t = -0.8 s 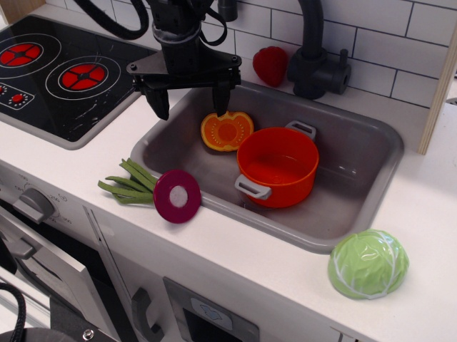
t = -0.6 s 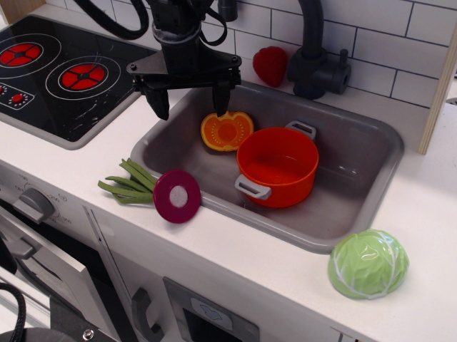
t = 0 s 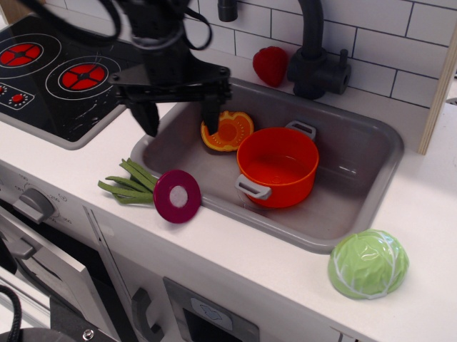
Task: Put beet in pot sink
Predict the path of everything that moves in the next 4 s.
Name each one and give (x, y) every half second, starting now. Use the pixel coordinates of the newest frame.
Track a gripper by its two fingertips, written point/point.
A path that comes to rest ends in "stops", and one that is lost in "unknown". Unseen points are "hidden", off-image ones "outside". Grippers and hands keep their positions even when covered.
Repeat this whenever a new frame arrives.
purple toy beet with green leaves: (160, 192) (160, 192) (166, 197) (168, 197) (157, 153) (184, 125) (228, 113) (244, 126) (263, 149)
black robot gripper: (152, 135)/(212, 133) (141, 180)/(201, 183) (156, 223)/(214, 234) (166, 224)/(208, 230) (166, 182)/(200, 184) (197, 154)/(227, 153) (240, 140)/(269, 138) (249, 147)/(282, 144) (236, 136)/(288, 129)

